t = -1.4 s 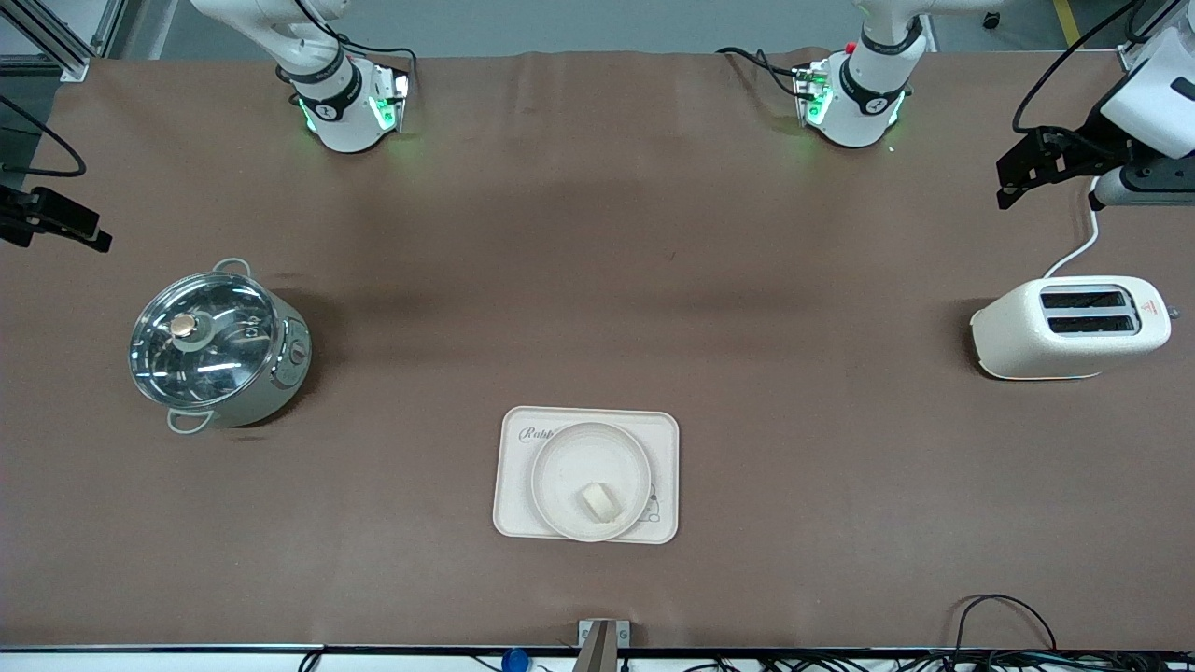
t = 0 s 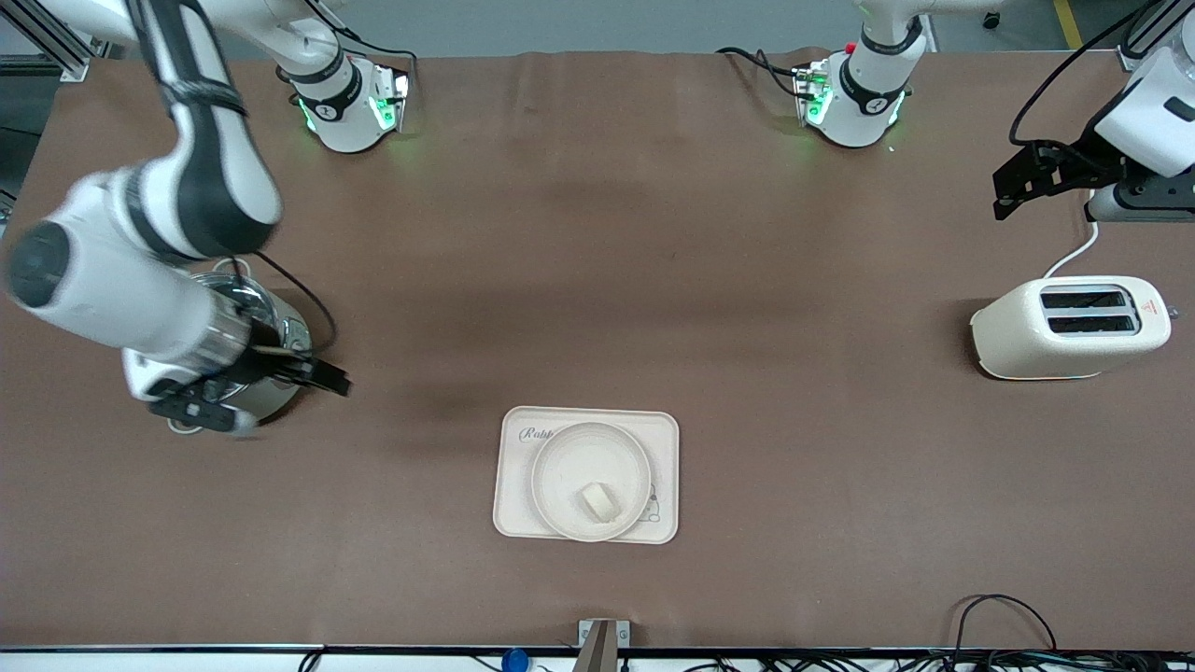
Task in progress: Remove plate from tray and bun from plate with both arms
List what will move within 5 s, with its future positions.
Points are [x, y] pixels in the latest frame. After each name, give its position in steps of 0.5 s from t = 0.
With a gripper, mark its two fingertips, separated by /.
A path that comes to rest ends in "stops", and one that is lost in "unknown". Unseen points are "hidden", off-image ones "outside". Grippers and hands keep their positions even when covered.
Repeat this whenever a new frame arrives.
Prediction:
round cream plate: [592, 480] [592, 480] [592, 480] [592, 480] [603, 460] [616, 435] [614, 396] [602, 354] stops
small pale bun: [597, 500] [597, 500] [597, 500] [597, 500] [609, 481] [623, 457] [622, 417] [610, 375] [606, 372] hidden hidden
robot's left gripper: [1000, 214]/[1083, 215] [991, 232]/[1073, 234] [992, 237]/[1074, 239] [989, 252]/[1069, 254] [989, 252]/[1069, 254] [985, 252]/[1066, 254] [959, 251]/[1038, 250] [836, 278]/[903, 261] [717, 338]/[765, 305] [644, 360]/[681, 322] [608, 368]/[639, 331]
robot's right gripper: [291, 376]/[343, 388] [431, 423]/[476, 439] [501, 440]/[545, 455] [520, 464]/[544, 472] [534, 476]/[536, 477] [570, 451]/[572, 451] [561, 369]/[563, 369] [551, 347]/[553, 347] [547, 344]/[549, 344] [534, 337]/[560, 338] [481, 305]/[523, 309]

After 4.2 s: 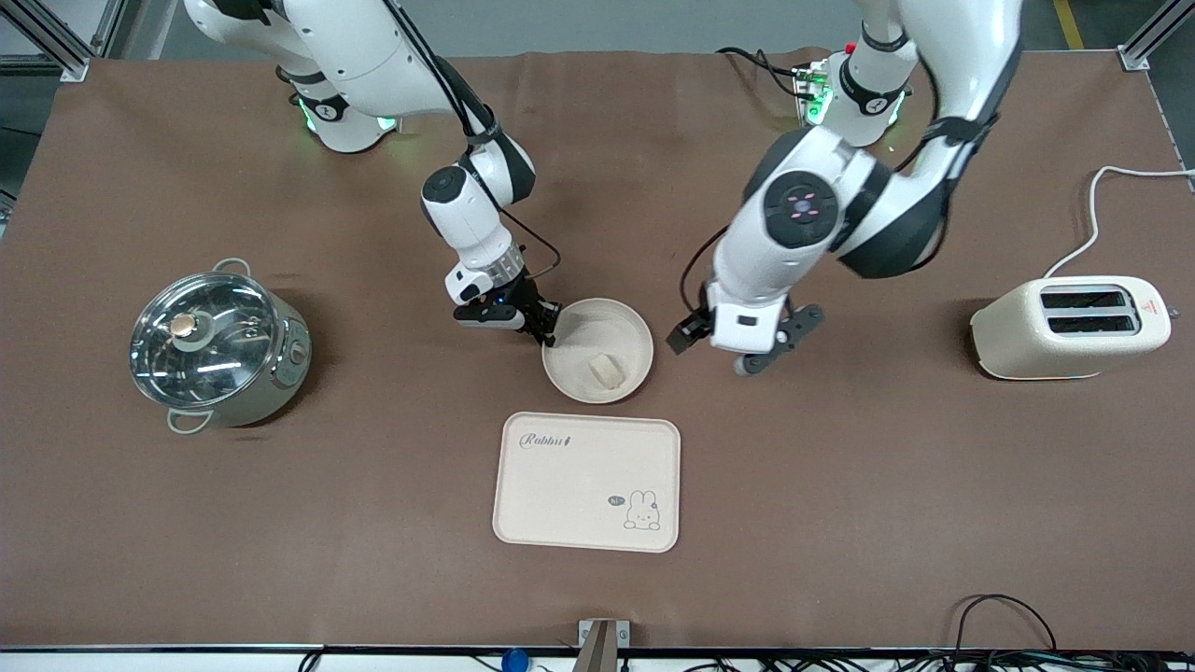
small pale bun: [605, 371] hidden hidden hidden hidden hidden hidden [846, 398] stops
robot's left gripper: [680, 344]/[724, 309] [626, 367]/[660, 329] [603, 372]/[632, 335] [594, 383]/[620, 353] [602, 378]/[612, 367] [684, 398]/[693, 385] [841, 410]/[849, 396] [840, 419]/[858, 389] [852, 422]/[886, 383] [928, 383]/[992, 357] [1000, 300]/[1083, 292]
robot's right gripper: [544, 343]/[550, 343] [530, 325]/[562, 327] [432, 307]/[479, 313] [259, 325]/[310, 335] [92, 292]/[156, 304] [51, 252]/[123, 266] [52, 244]/[126, 259] [61, 243]/[136, 257] stops

